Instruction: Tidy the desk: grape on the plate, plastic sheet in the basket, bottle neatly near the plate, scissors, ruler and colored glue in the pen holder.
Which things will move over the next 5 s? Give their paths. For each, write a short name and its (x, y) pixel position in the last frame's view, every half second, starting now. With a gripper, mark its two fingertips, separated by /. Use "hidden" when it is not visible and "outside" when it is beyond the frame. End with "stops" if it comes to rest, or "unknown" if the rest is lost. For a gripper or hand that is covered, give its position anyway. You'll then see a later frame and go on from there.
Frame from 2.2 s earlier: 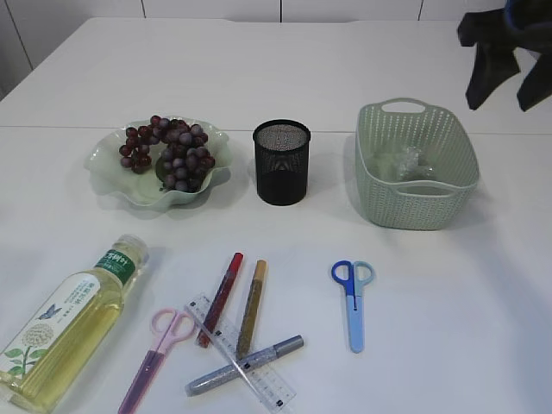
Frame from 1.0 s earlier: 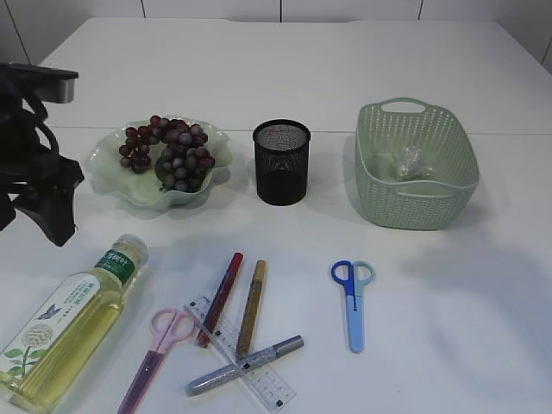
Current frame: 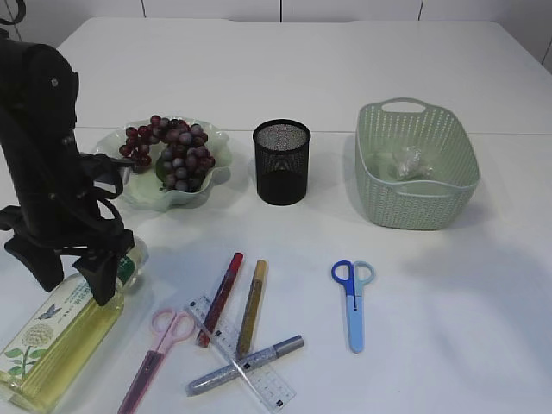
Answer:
bottle of yellow tea: (72, 325) (72, 325) (70, 330) (68, 334) (66, 339) (57, 276) (53, 221) (58, 193) (69, 186) (92, 188) (104, 191)
robot's left gripper: (60, 286)/(105, 297) (68, 300)/(111, 312) (73, 304)/(111, 315) (77, 305)/(109, 314) (69, 321)/(104, 327) (49, 274)/(88, 277) (43, 195)/(81, 195) (39, 178)/(77, 183) (55, 168)/(92, 173) (83, 178)/(117, 184) (101, 183)/(133, 189)

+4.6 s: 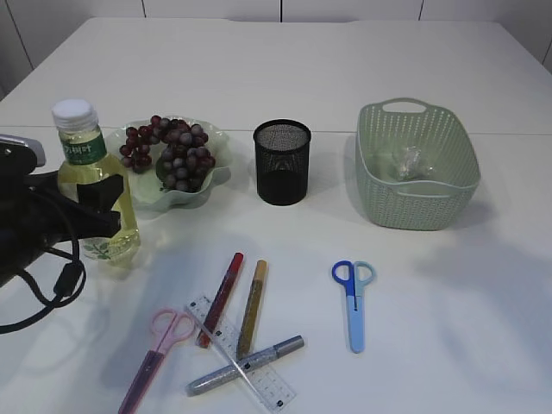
bottle of yellow tea: (97, 187) (106, 191) (110, 194) stops
robot's left gripper: (88, 176)/(122, 181) (102, 183)/(135, 189) (104, 182)/(136, 189) (101, 182)/(140, 189) (97, 185)/(139, 193) (95, 185)/(140, 193) (85, 170)/(131, 178) (73, 142)/(121, 149) (52, 102)/(100, 108) (13, 80)/(65, 86) outside/(6, 98)
robot's right gripper: outside outside outside outside outside outside outside outside outside outside (550, 133)/outside

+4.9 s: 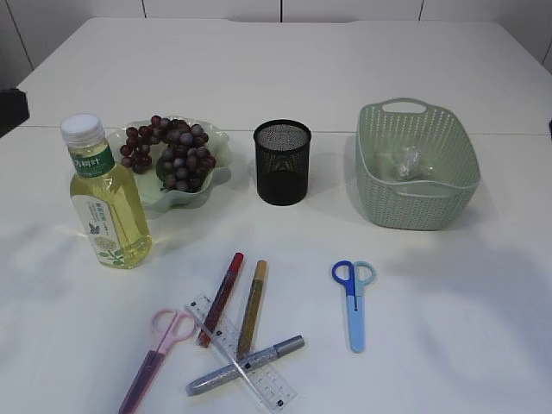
robot's left gripper: outside/(21, 102) outside outside outside outside outside outside stops
robot's right gripper: outside (514, 147)/outside (390, 249)/(445, 254) (352, 273)/(398, 277) (340, 259)/(383, 263) (332, 317)/(373, 319) (330, 310)/(371, 312) (328, 304)/(369, 304) (336, 313)/(378, 312) (336, 317)/(377, 317) (335, 319)/(376, 318)

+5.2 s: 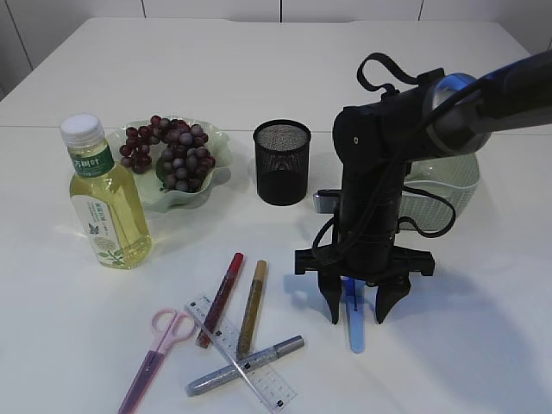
blue scissors: (354, 300) (355, 300) (355, 300) (356, 300) (355, 293) (342, 252) (329, 212) (315, 169) (292, 117) (270, 65) (272, 73)
robot's right gripper: (334, 319)/(375, 318) (335, 317)/(376, 316) (345, 316)/(366, 316) (348, 315)/(365, 315) (356, 321)/(372, 318) (346, 324)/(360, 319) (333, 288)/(348, 283) (309, 176)/(324, 172) (287, 95)/(301, 91) (263, 83)/(277, 79) (271, 89)/(284, 85)

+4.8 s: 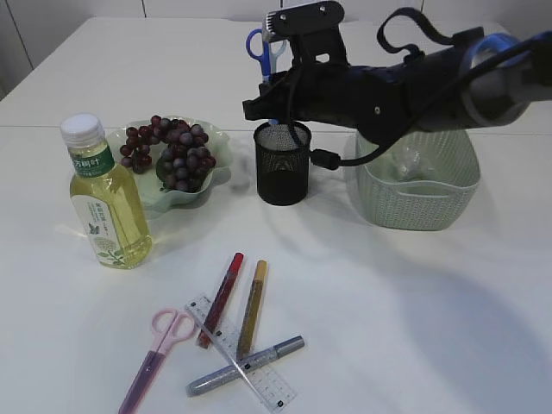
blue scissors: (268, 72) (278, 75) (279, 96) (279, 123) (279, 150) (279, 156) stops
robot's left gripper: outside outside outside outside outside outside outside outside outside (34, 293)/(70, 301) (85, 309)/(120, 316)
robot's right gripper: (264, 91)/(277, 87) (271, 91)/(283, 87) (271, 111)/(283, 107) (272, 111)/(284, 108) (271, 121)/(287, 116) (274, 108)/(291, 103) (302, 137)/(322, 134) (329, 193)/(351, 190) (324, 193)/(347, 191) (335, 185)/(358, 182) (360, 180)/(383, 175)

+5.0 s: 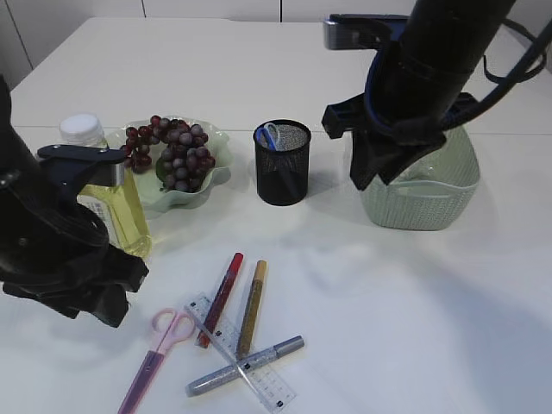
robot's left gripper: (83, 309)/(118, 315) (111, 315)/(145, 321) (127, 333)/(161, 339) (137, 336)/(170, 342) (136, 344)/(169, 350) (136, 348)/(168, 354) (138, 344)/(171, 350) (135, 346)/(168, 353) (134, 355)/(166, 362) (134, 361)/(166, 368) (139, 357)/(171, 364)
robot's right gripper: (356, 181)/(379, 177) (451, 160)/(475, 158) (465, 158)/(489, 156) stops

